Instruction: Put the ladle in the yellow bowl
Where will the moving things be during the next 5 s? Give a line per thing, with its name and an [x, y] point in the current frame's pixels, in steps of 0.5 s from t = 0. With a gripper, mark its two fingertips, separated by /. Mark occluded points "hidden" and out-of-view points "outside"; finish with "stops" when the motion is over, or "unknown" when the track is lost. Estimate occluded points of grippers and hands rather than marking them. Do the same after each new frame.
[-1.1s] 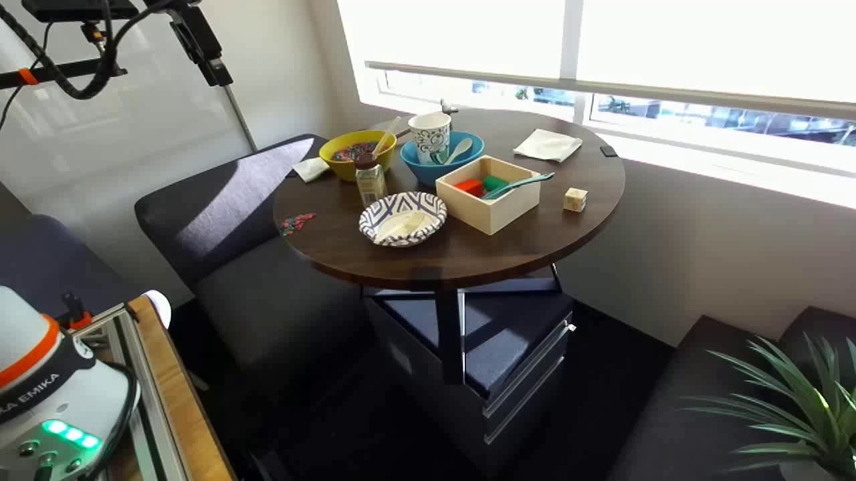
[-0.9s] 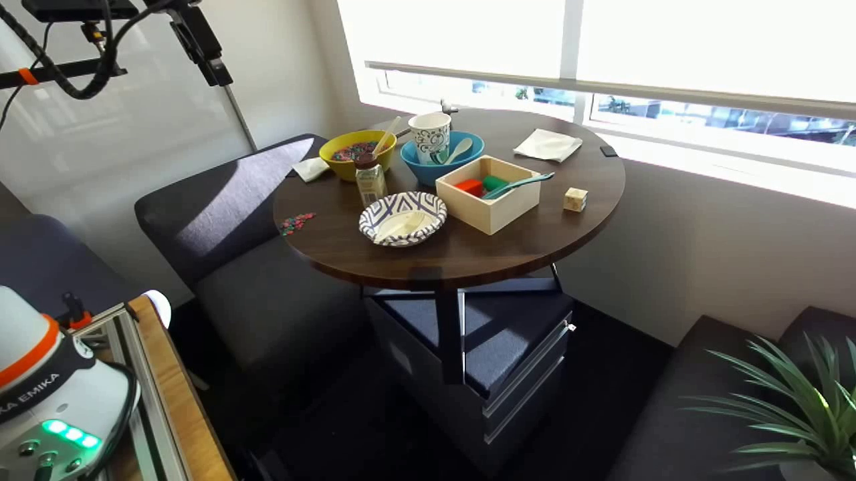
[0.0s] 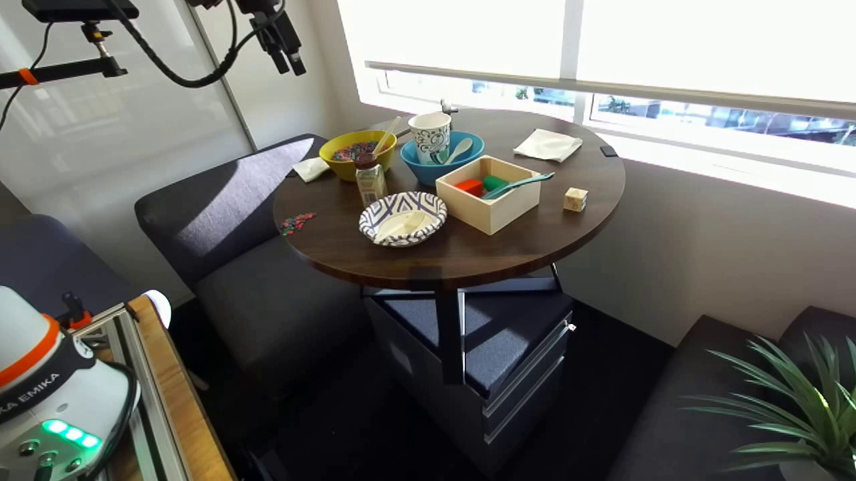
metal ladle: [412, 122] [412, 122] [412, 122] [412, 122] [412, 122] [412, 122] [412, 122] [412, 122] [408, 121] [400, 110] [384, 73]
gripper: [302, 74]/[286, 73] [307, 72]/[291, 71] [308, 71]/[292, 70] [337, 69]/[317, 69] [365, 94]/[340, 94] [378, 116]/[355, 115] [399, 118]/[377, 114] [404, 142]/[393, 139] [391, 142]/[390, 141] [386, 132]/[385, 132] [361, 86]/[360, 86]

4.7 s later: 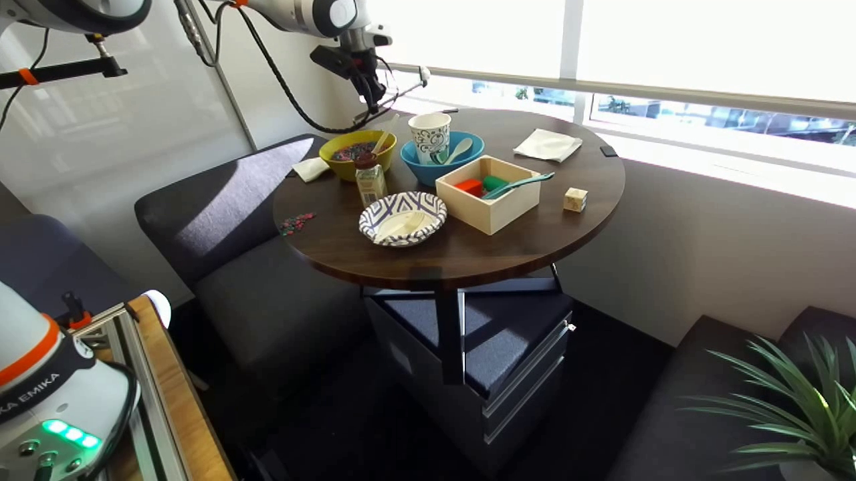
metal ladle: [393, 95] [374, 57] [330, 44] [323, 67] [315, 89] [316, 108] [331, 113] [319, 120] [307, 119] [297, 127] [299, 176]
gripper: [374, 112]/[373, 112] [358, 75]/[357, 75] [307, 50]/[306, 50] [253, 70]/[252, 70] [260, 79]/[259, 80] [295, 105]/[294, 106] [314, 107]/[313, 108] [292, 106]/[291, 107] [271, 102]/[269, 103] [282, 112]/[281, 112] [323, 116]/[300, 117]

